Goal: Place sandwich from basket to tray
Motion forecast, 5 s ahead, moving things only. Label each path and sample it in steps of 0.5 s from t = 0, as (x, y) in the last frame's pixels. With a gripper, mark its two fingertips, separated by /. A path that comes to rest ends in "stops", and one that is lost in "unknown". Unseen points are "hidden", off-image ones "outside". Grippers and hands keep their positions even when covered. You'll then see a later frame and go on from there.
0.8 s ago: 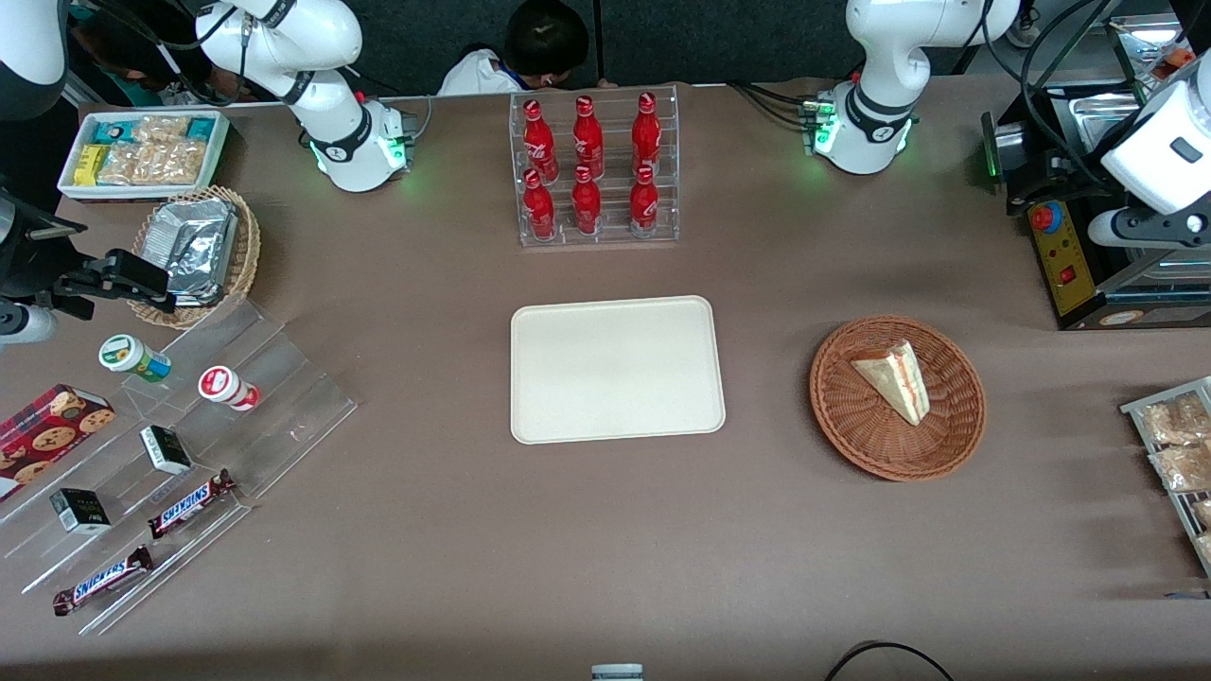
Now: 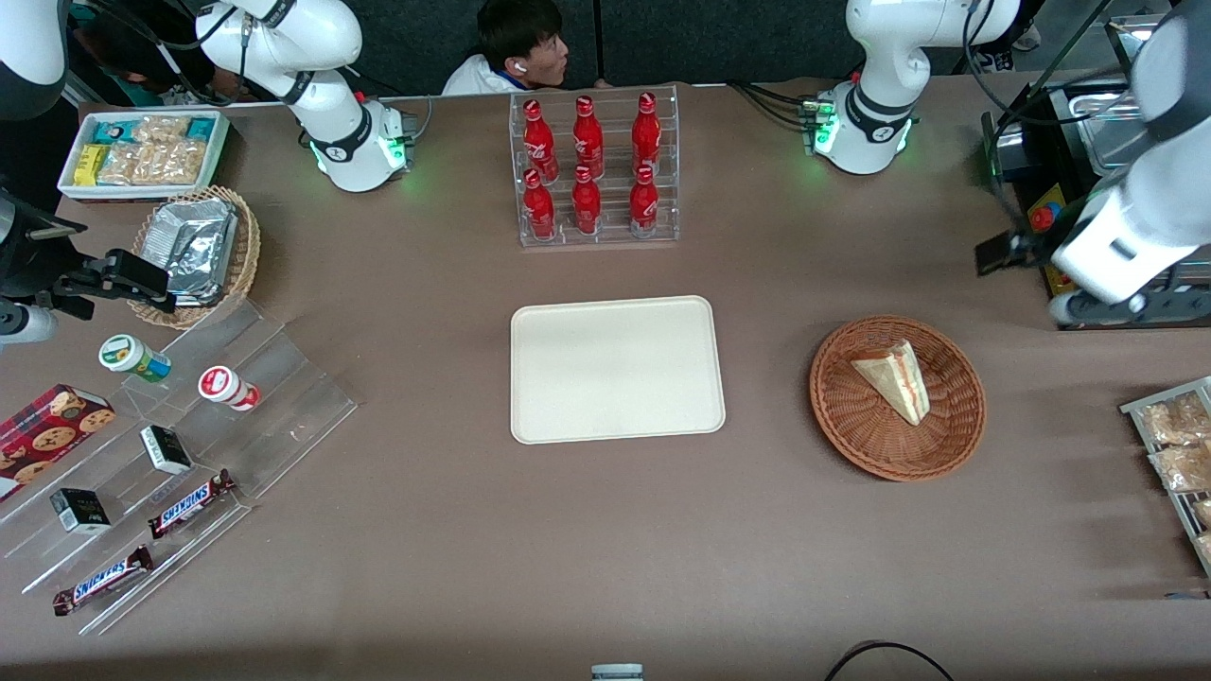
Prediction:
triangular sandwich: (895, 380) (895, 380) (895, 380) (895, 380) (897, 382) (895, 369) (894, 356) (795, 363) (689, 375) (640, 381) (619, 381)
gripper: (982, 270)/(1055, 267) (928, 341)/(982, 320) (906, 358)/(946, 329) (885, 385)/(920, 356) (876, 388)/(907, 363) (884, 381)/(898, 370) (906, 342)/(914, 337) (780, 338)/(790, 336) (674, 350)/(684, 350) (640, 363)/(648, 363) (614, 362)/(623, 363)

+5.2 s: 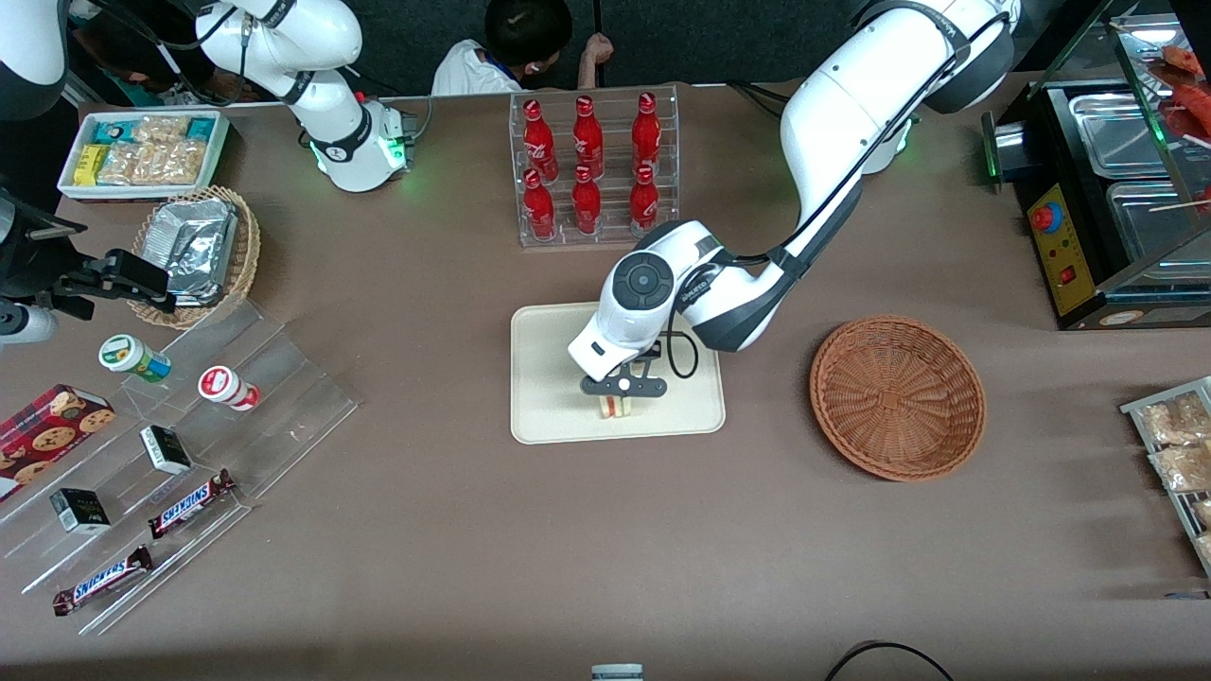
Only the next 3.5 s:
gripper: (611, 362)/(619, 362) (600, 361)/(608, 362) (593, 360)/(617, 360) (601, 360)/(655, 358) (693, 349)/(756, 334) (830, 316)/(899, 295) (938, 264)/(1017, 253) (1048, 198)/(1134, 195)

